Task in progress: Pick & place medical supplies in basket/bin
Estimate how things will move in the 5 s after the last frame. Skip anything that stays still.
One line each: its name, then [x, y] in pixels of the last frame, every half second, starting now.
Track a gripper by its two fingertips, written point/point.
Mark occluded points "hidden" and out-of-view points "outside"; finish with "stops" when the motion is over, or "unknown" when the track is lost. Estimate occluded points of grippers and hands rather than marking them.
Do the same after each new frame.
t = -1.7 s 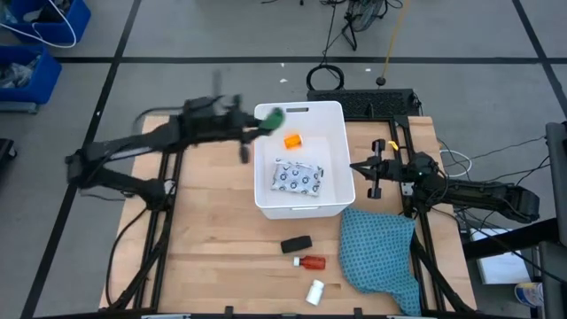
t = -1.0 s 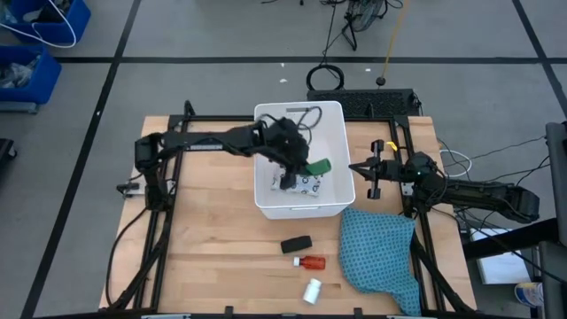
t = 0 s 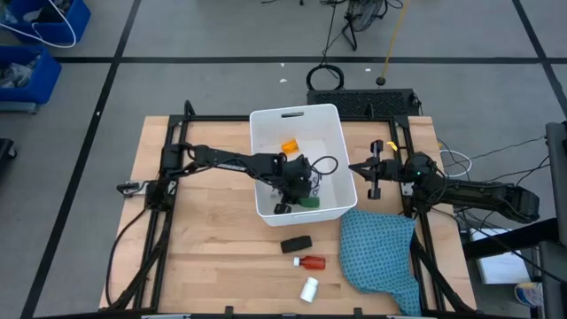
robot's left gripper: [301, 200]/[299, 203] [302, 188]/[297, 202] [306, 168]/[300, 185] [295, 184]/[295, 186] [283, 243]/[283, 243] [280, 226]/[280, 226] [283, 221]/[283, 221] [256, 220]/[256, 220] [237, 190]/[237, 190] [232, 177]/[232, 177] [232, 175]/[232, 176]
robot's right gripper: [349, 167]/[349, 167] [349, 168]/[349, 168] [349, 168]/[349, 168] [349, 168]/[349, 168] [349, 167]/[349, 167] [349, 164]/[349, 164] [350, 162]/[350, 162] [358, 158]/[358, 158] [369, 162]/[369, 162] [362, 161]/[362, 161] [363, 162]/[363, 162]

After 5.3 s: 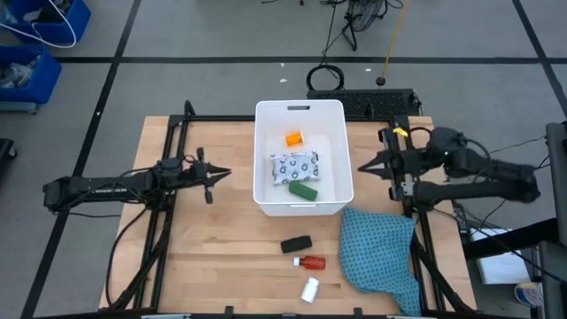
robot's right gripper: [362, 168]/[362, 168] [320, 203]/[319, 201] [309, 247]/[306, 236] [315, 265]/[312, 252] [314, 269]/[312, 256] [312, 273]/[311, 261] [314, 271]/[313, 259] stops

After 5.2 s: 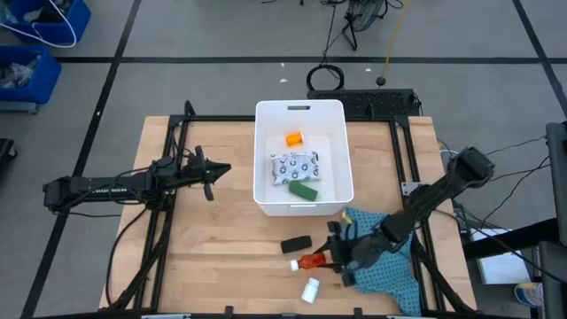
red bottle with white cap: [308, 261] [331, 226] [353, 190] [363, 174] [367, 150] [325, 111] [315, 122] [306, 134] [315, 141] [317, 152] [321, 153]
robot's right gripper: [317, 265]/[315, 254] [339, 237]/[336, 225] [368, 185]/[369, 174] [370, 178]/[372, 168] [372, 157]/[376, 146] [333, 118]/[337, 108] [312, 125]/[313, 117] [311, 135]/[313, 128] [324, 142]/[326, 134] [324, 156]/[326, 149] [324, 155]/[327, 143]

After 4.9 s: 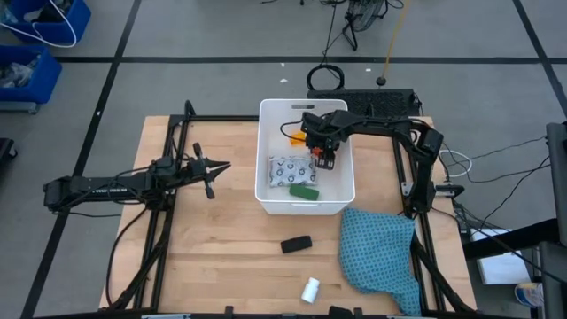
robot's left gripper: [230, 163]/[231, 165] [230, 163]/[231, 165] [230, 163]/[231, 165] [230, 163]/[231, 165] [230, 162]/[230, 164] [230, 162]/[230, 164] [237, 171]/[238, 173] [278, 236]/[278, 239] [288, 242]/[288, 261] [292, 236]/[293, 261] [294, 232]/[296, 255]
robot's right gripper: [325, 155]/[327, 145] [318, 138]/[322, 125] [341, 155]/[341, 154] [352, 169]/[352, 169] [354, 176]/[354, 175] [357, 179]/[357, 179] [362, 183]/[362, 183] stops

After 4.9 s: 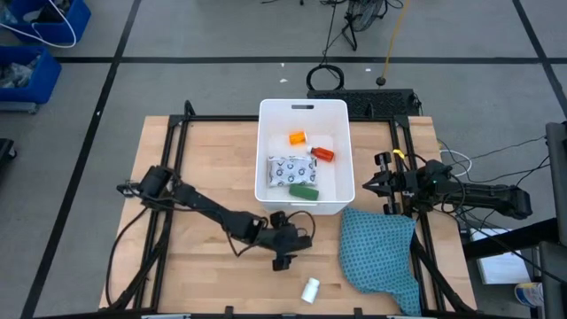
black bottle: [296, 244] [296, 244] [296, 251] [286, 237] [235, 181] [222, 164] [220, 156] [218, 115] [282, 137] [320, 157] [318, 169]
robot's left gripper: [295, 233]/[296, 257] [294, 236]/[296, 258] [294, 250]/[293, 257] [284, 234]/[282, 242] [237, 179]/[238, 187] [225, 163]/[227, 169] [224, 156]/[226, 162] [222, 118]/[225, 123] [302, 127]/[303, 133] [317, 156]/[318, 161] [314, 169]/[314, 174]
robot's right gripper: [366, 185]/[366, 185] [365, 185]/[365, 185] [366, 185]/[366, 185] [364, 185]/[364, 185] [365, 185]/[365, 185] [366, 184]/[366, 184] [360, 173]/[360, 173] stops

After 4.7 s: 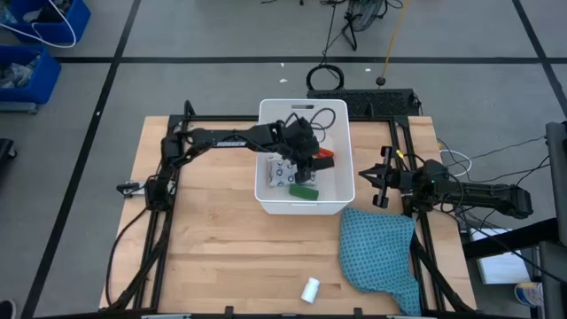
black bottle: [320, 164] [316, 173] [316, 175] stops
robot's left gripper: [316, 163]/[316, 168] [312, 173]/[312, 178] [311, 175]/[310, 180] [314, 162]/[312, 178] [290, 142]/[289, 156] [245, 162]/[245, 162] [227, 171]/[227, 171] [227, 173]/[227, 173] [227, 172]/[227, 173] [228, 173]/[228, 175] [228, 175]/[229, 177]
robot's right gripper: [362, 172]/[362, 172] [362, 172]/[362, 172] [362, 172]/[362, 172] [362, 172]/[362, 172] [361, 172]/[361, 172] [361, 172]/[361, 172] [361, 172]/[361, 172] [359, 173]/[359, 173] [364, 177]/[364, 177] [332, 212]/[332, 212] [316, 269]/[312, 264]

